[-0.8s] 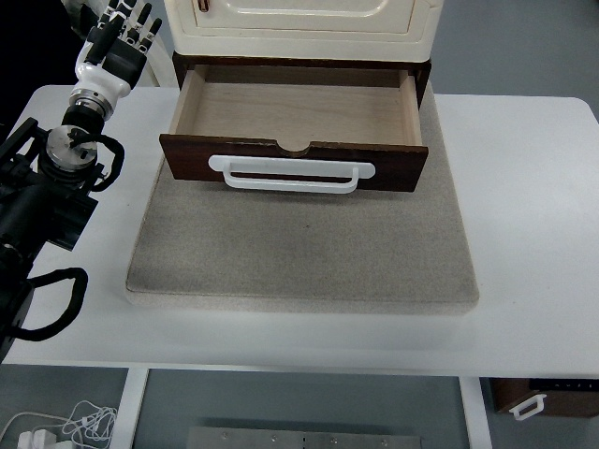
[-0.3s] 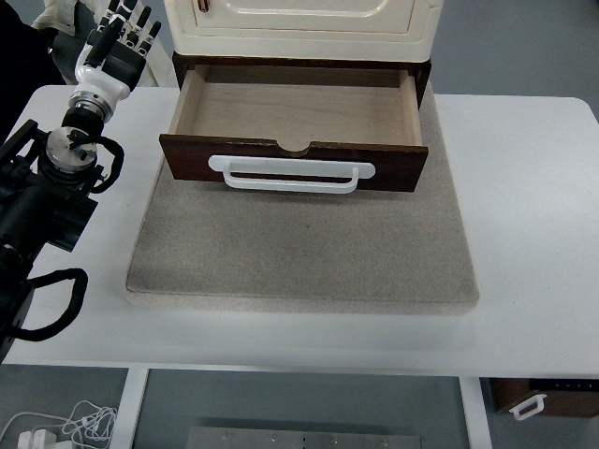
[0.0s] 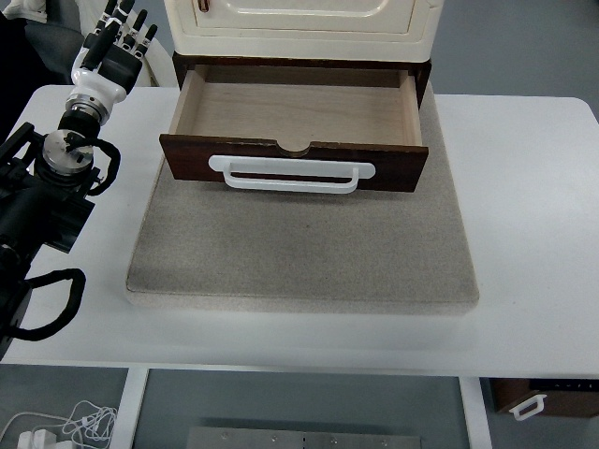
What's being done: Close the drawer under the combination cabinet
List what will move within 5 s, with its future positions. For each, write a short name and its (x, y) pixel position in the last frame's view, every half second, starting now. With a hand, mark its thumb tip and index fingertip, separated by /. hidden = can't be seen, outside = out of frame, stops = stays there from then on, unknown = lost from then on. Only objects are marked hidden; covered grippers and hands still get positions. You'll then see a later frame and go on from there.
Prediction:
black and white robot hand: (115, 23)/(113, 1) outside outside outside outside outside (325, 14)/(360, 0) (341, 134)/(408, 61) (321, 258)/(408, 172) (283, 299)/(360, 241) (268, 281)/(333, 229)

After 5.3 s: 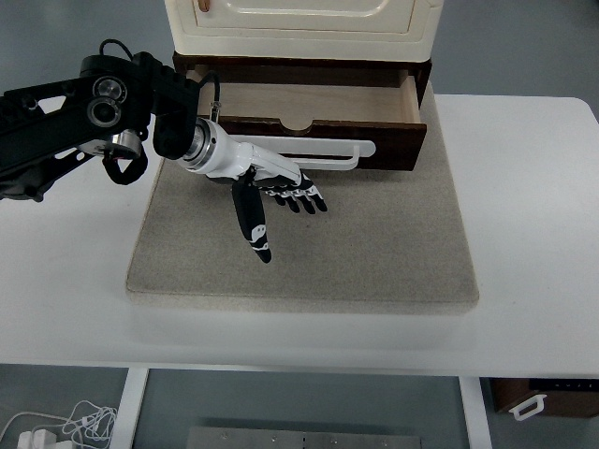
dark wooden drawer with white handle: (297, 118) (299, 108) (299, 103) (300, 99) stops
black and white robot hand: (268, 261)/(326, 210) (261, 231)/(309, 180) (266, 214)/(307, 164) (267, 201)/(304, 151) (264, 193)/(299, 142) (259, 190)/(294, 141) (260, 190)/(295, 140) (276, 192)/(316, 137) (324, 180)/(374, 117) outside outside

